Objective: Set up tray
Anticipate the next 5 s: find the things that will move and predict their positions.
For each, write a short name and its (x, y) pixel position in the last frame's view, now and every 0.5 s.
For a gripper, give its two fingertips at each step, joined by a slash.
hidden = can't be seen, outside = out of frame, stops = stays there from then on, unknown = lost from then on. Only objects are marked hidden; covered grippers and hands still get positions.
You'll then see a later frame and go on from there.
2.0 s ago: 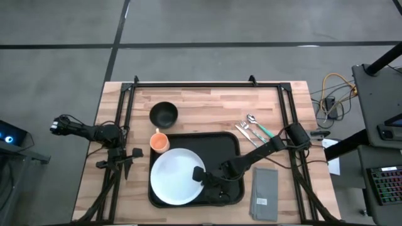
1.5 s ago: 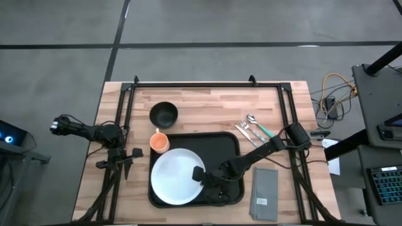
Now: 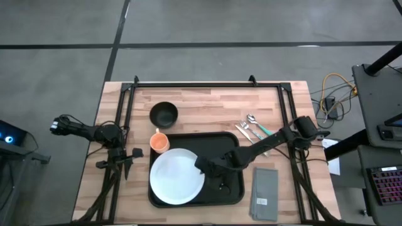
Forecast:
black bowl: (163, 115) (163, 115) (163, 115) (163, 115) (163, 115) (163, 115) (163, 115) (166, 109) (171, 104) (178, 103) (180, 105)
robot's right gripper: (207, 177)/(201, 173) (199, 157)/(194, 152) (192, 145)/(187, 139) (186, 135)/(182, 130) (178, 126)/(174, 120) (174, 126)/(170, 121) (174, 126)/(172, 122) (173, 124)/(173, 123) (176, 117)/(176, 117) (184, 120)/(184, 120) (187, 119)/(187, 119)

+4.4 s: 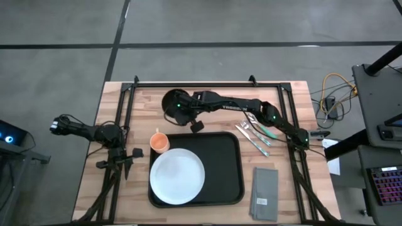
black bowl: (177, 104) (181, 103) (181, 120) (183, 141) (181, 156) (180, 163) (179, 167) (178, 174) stops
robot's right gripper: (183, 118)/(183, 118) (187, 118)/(187, 118) (188, 136)/(188, 136) (194, 156)/(194, 156) (193, 167)/(193, 167) (192, 176)/(192, 176) (191, 179)/(191, 179) (191, 187)/(191, 187) stops

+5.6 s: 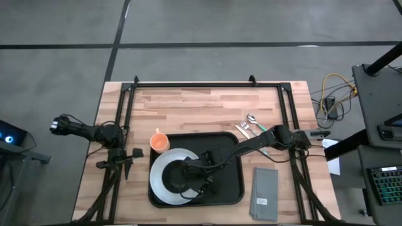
robot's right gripper: (198, 185)/(194, 181) (204, 181)/(201, 176) (203, 180)/(202, 176) (204, 183)/(203, 179) (208, 176)/(208, 173) (218, 170)/(219, 166) (234, 171)/(237, 167) (247, 173)/(252, 168) (264, 182)/(270, 178) (272, 187)/(279, 183) (275, 189)/(282, 185)

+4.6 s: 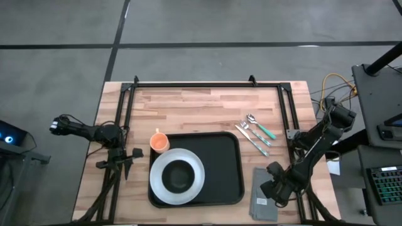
gray folded napkin: (264, 194) (264, 194) (264, 194) (264, 194) (264, 194) (264, 194) (264, 193) (262, 193) (261, 194) (252, 193) (241, 190)
robot's right gripper: (273, 188)/(279, 184) (275, 189)/(282, 185) (272, 186)/(278, 183) (273, 184)/(279, 181) (272, 183)/(277, 181) (273, 183)/(275, 182) (271, 178)/(271, 178) (270, 179)/(270, 179) (264, 185)/(264, 185) (256, 192)/(256, 192) (242, 187)/(242, 187)

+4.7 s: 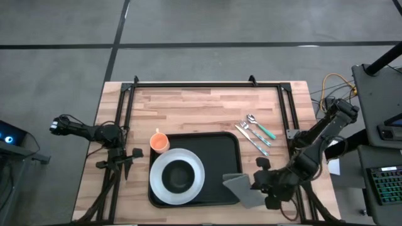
gray folded napkin: (247, 191) (237, 189) (227, 180) (224, 174) (225, 169) (223, 164) (223, 165) stops
robot's right gripper: (251, 188)/(251, 188) (239, 181)/(239, 180) (221, 168)/(221, 168) (219, 163)/(219, 163) (226, 153)/(226, 153) (227, 150)/(227, 150) (227, 157)/(227, 157) (228, 155)/(228, 155) (228, 157)/(229, 156) (226, 158)/(229, 155) (221, 163)/(222, 160)

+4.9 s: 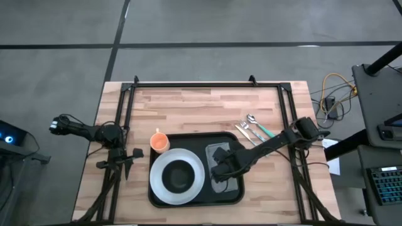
gray folded napkin: (222, 168) (221, 167) (221, 166) (221, 165) (221, 164) (221, 162) stops
robot's right gripper: (222, 160)/(224, 157) (220, 187)/(221, 184) (218, 197)/(218, 194) (216, 192)/(217, 188) (219, 191)/(220, 184) (220, 187)/(221, 182) (219, 184)/(219, 183) (218, 185)/(219, 179) (218, 181)/(218, 179) (214, 182)/(214, 182) (213, 185)/(214, 182)

